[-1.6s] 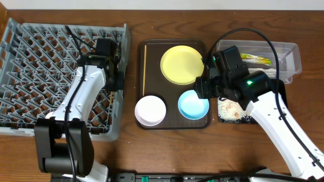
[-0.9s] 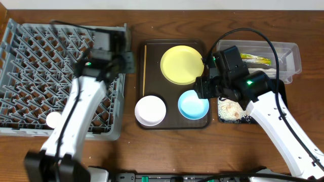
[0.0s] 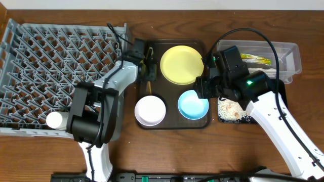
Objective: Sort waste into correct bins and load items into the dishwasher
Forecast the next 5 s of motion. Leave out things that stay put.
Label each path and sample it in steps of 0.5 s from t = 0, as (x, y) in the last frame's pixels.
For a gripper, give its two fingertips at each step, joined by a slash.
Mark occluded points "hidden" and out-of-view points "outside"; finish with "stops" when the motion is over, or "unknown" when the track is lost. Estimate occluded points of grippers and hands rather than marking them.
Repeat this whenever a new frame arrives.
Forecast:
wooden chopstick: (149, 71) (135, 67) (120, 69) (111, 78) (113, 82) stops
light blue bowl: (193, 105) (193, 105) (193, 105) (193, 105) (193, 105) (193, 105) (193, 105) (193, 105) (193, 105) (193, 105) (180, 92)
robot's left gripper: (149, 73)/(151, 74) (145, 71)/(146, 71) (115, 72)/(116, 72) (107, 75)/(115, 75) (107, 70)/(119, 71) (130, 85)/(144, 86) (135, 99)/(149, 97) (153, 88)/(166, 88) (176, 99)/(189, 102) (183, 102)/(184, 102) (167, 83)/(168, 84)
robot's right gripper: (194, 87)/(207, 85) (194, 87)/(207, 85) (194, 87)/(207, 85) (194, 87)/(207, 86) (194, 87)/(207, 86) (195, 88)/(209, 86) (196, 88)/(209, 87) (200, 89)/(212, 89) (218, 86)/(230, 88) stops

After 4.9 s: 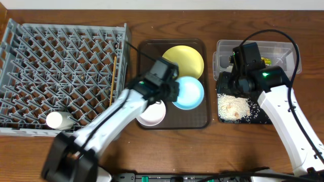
light blue bowl: (187, 93) (149, 86) (111, 78) hidden hidden hidden hidden (89, 63) (89, 63) (93, 66) (100, 69)
robot's left gripper: (175, 88)/(175, 88) (119, 76)/(120, 76) (86, 75)/(87, 75) (77, 73)/(78, 73) (78, 73)/(79, 73) (78, 73)/(79, 73) (76, 72)/(77, 72) (76, 66)/(77, 67) (78, 62)/(78, 62) (88, 62)/(89, 62) (100, 63)/(101, 64)

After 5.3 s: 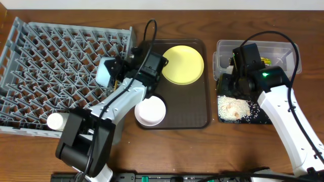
pale pink bowl: (150, 110) (150, 110) (150, 110) (155, 111) (159, 112) (162, 113) (149, 107) (101, 83) (63, 64) (62, 65) (68, 67)
robot's left gripper: (106, 63)/(113, 68) (99, 57)/(116, 62) (120, 80)/(138, 83) (160, 111)/(161, 111) (173, 109)/(178, 110) (145, 111)/(157, 114) (147, 105)/(148, 105) (84, 56)/(85, 56) (53, 57)/(54, 57) (49, 62)/(50, 62) (60, 61)/(62, 62)

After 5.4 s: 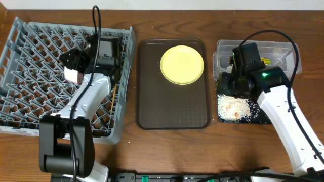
pale pink bowl: (75, 72) (82, 76) (84, 77) (84, 77) (84, 77) (84, 77) (84, 77) (84, 77) (84, 77) (84, 77) hidden
yellow plate: (182, 65) (182, 65) (182, 65) (182, 65) (182, 65) (181, 64) (178, 66) (171, 74) (172, 64) (146, 66) (100, 61)
robot's left gripper: (61, 57)/(75, 63) (71, 63)/(94, 65) (137, 69)/(156, 70) (137, 79)/(156, 81) (135, 82)/(154, 84) (134, 83)/(154, 85) (134, 84)/(154, 85) (130, 84)/(154, 85) (141, 68)/(161, 69) (153, 74)/(154, 75) (78, 62)/(82, 62)
robot's right gripper: (217, 86)/(230, 89) (217, 86)/(230, 89) (209, 78)/(217, 80) (194, 78)/(202, 82) (194, 75)/(199, 78) (182, 83)/(189, 85) (188, 84)/(193, 86) (192, 73)/(192, 73) (199, 61)/(199, 61) (185, 64)/(193, 61) (190, 71)/(202, 68)

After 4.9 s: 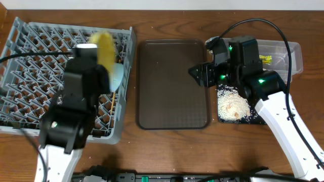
yellow plate: (100, 61) hidden hidden (90, 95) (90, 106) (89, 105) hidden hidden hidden hidden hidden
robot's left gripper: (88, 64)/(91, 64) (68, 58)/(72, 58) (80, 77)/(84, 78) (87, 90)/(91, 90) (77, 89)/(92, 91) (85, 76)/(106, 80) (108, 83)/(136, 93) stops
robot's right gripper: (189, 71)/(201, 67) (191, 72)/(203, 69) (192, 72)/(205, 69) (193, 74)/(206, 71) (193, 75)/(206, 73) (193, 75)/(206, 72) (193, 81)/(217, 70) (200, 94)/(223, 82) (229, 97)/(261, 83) (222, 105)/(251, 95) (221, 108)/(249, 99)

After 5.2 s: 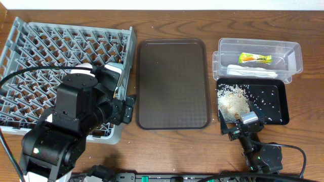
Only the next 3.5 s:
robot's left gripper: (109, 84)/(137, 96) (109, 84)/(137, 96) (75, 75)/(107, 77) (74, 85)/(104, 85) (77, 99)/(104, 98) (85, 105)/(110, 103) stops

